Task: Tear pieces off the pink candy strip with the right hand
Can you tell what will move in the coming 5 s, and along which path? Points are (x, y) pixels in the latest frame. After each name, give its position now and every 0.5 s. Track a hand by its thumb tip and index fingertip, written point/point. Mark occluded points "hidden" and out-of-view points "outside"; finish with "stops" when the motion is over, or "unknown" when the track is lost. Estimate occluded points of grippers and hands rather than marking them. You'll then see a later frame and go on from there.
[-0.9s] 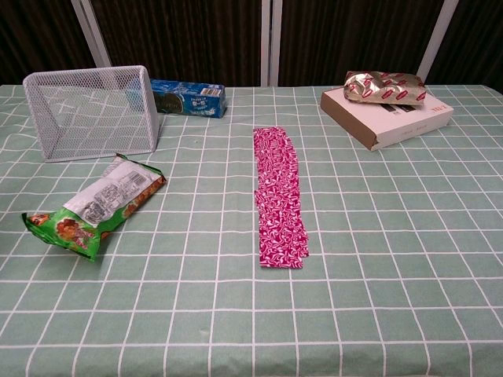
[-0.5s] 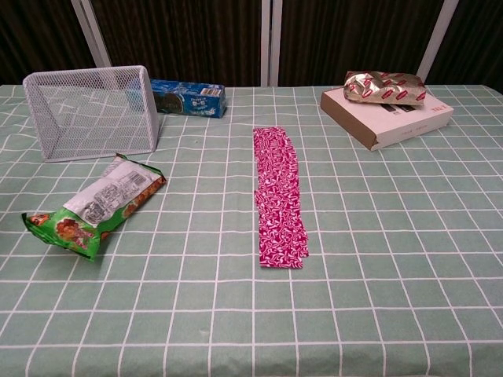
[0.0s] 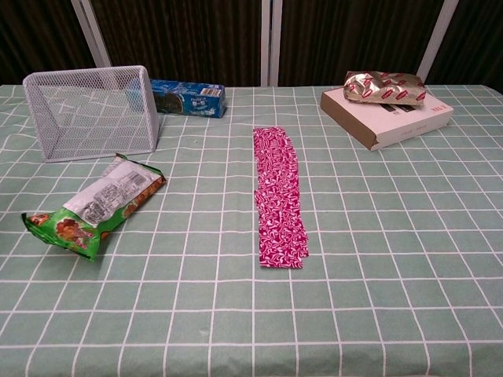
pink patterned card: (281, 242) (281, 242) (281, 242) (281, 242) (287, 240) (310, 237) (337, 230) (368, 220) (403, 213) (417, 210) (417, 210)
pink patterned card: (284, 234) (284, 234) (284, 234) (284, 234) (289, 232) (304, 229) (308, 227) stops
right robot hand: outside (501, 188)/(477, 130) (388, 267)/(326, 209) (343, 291)/(284, 239) (345, 294)/(287, 241) (370, 293)/(311, 239) (397, 286)/(338, 232) (427, 272)/(369, 222) (458, 254)/(401, 207) (426, 246)/(368, 198) (389, 261)/(334, 213)

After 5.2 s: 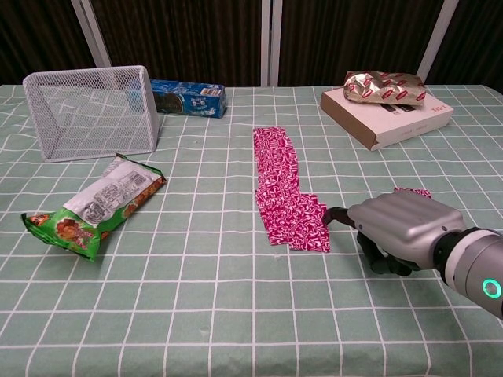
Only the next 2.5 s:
pink patterned card: (309, 227) (314, 227) (336, 223) (368, 216) (373, 214) (373, 214)
right robot hand: (377, 269)/(324, 221) (369, 269)/(317, 223) (389, 265)/(338, 220) (423, 257)/(370, 213) (427, 240)/(372, 195) outside

